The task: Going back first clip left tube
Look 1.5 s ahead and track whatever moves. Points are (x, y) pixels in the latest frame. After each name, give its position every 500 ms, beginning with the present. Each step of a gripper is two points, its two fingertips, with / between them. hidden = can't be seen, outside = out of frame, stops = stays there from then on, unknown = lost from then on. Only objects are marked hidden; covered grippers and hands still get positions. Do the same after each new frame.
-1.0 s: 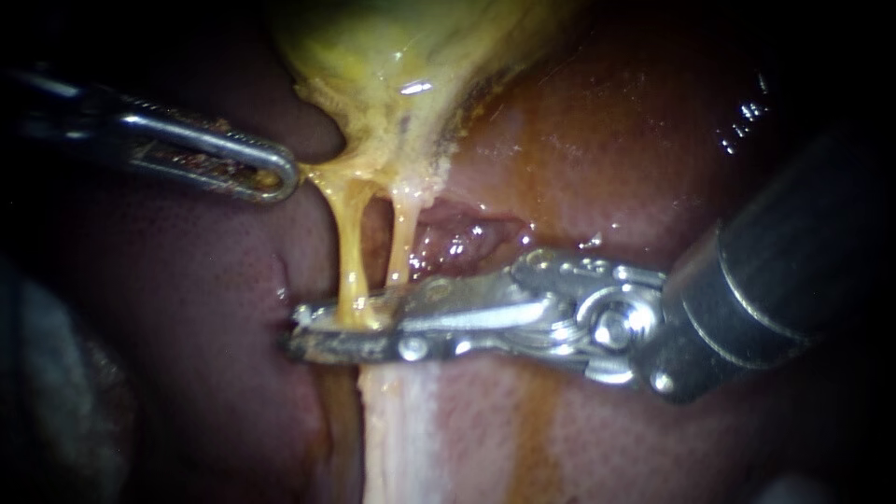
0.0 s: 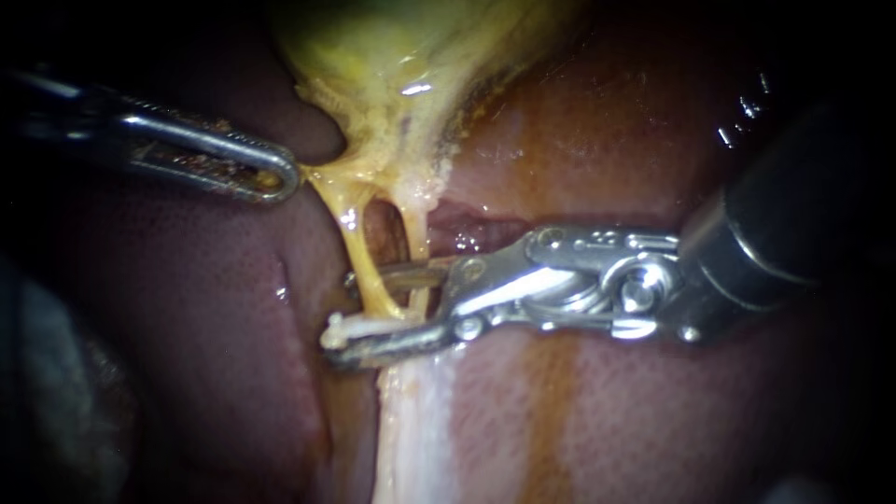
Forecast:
white surgical clip: (368, 329) (371, 329) (377, 336) (386, 347)
left gripper: (301, 174)/(294, 188) (301, 174)/(294, 188) (318, 182)/(310, 197) (343, 195)/(335, 209)
right gripper: (346, 279)/(326, 358) (442, 258)/(433, 350) (525, 244)/(525, 342) (540, 248)/(542, 344)

